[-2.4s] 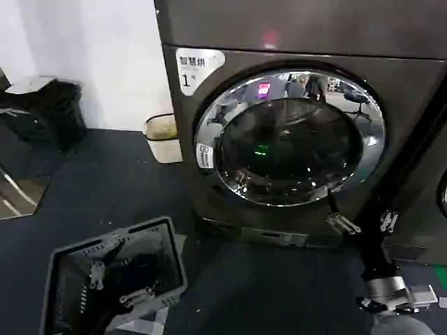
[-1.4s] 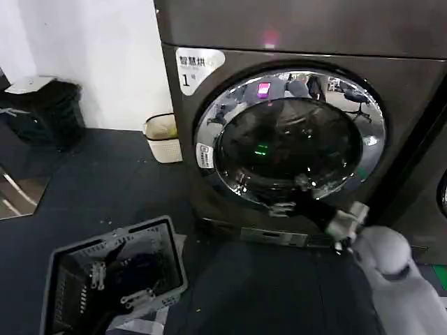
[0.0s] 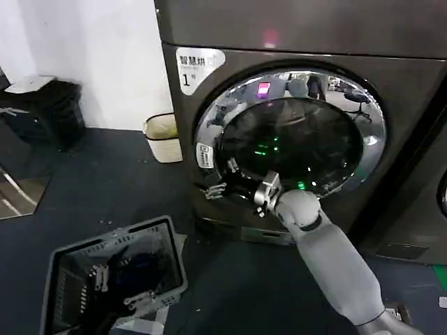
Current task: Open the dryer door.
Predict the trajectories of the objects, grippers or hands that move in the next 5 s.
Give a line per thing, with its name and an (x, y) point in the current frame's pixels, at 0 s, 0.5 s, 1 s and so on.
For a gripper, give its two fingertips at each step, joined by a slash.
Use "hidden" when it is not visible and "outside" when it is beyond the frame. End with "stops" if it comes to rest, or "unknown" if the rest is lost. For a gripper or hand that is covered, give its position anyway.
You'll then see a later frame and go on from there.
round chrome-rimmed dryer door: (290, 138) (289, 145) (291, 158) (297, 172) (304, 185) (315, 199) (334, 215) (353, 228) (378, 228) (402, 228) (422, 224)
left gripper: (129, 246)/(165, 281) (129, 237)/(161, 262) (127, 216)/(158, 230) (138, 184)/(163, 195) (176, 179)/(200, 200) (215, 181)/(236, 211) (254, 196)/(272, 232) (293, 209)/(309, 250) (332, 212)/(350, 254) (370, 216)/(392, 259) (400, 217)/(423, 260)
right gripper: (193, 184)/(216, 153) (195, 206)/(217, 166) (207, 242)/(217, 191) (218, 277)/(225, 214) (259, 290)/(260, 226) (284, 298)/(281, 234) outside outside outside outside outside

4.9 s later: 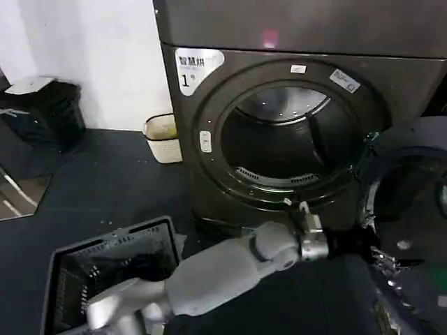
round chrome-rimmed dryer door: (421, 228) (425, 212) (425, 199) (425, 195) stops
left gripper: (401, 218)/(425, 262) (394, 210)/(416, 249) (387, 204)/(408, 240) (392, 203)/(414, 239) (429, 197)/(440, 246) (396, 198)/(416, 247) (323, 206)/(340, 253) (244, 217)/(254, 261) (175, 234)/(176, 277) (119, 262)/(107, 304) (110, 260)/(97, 302)

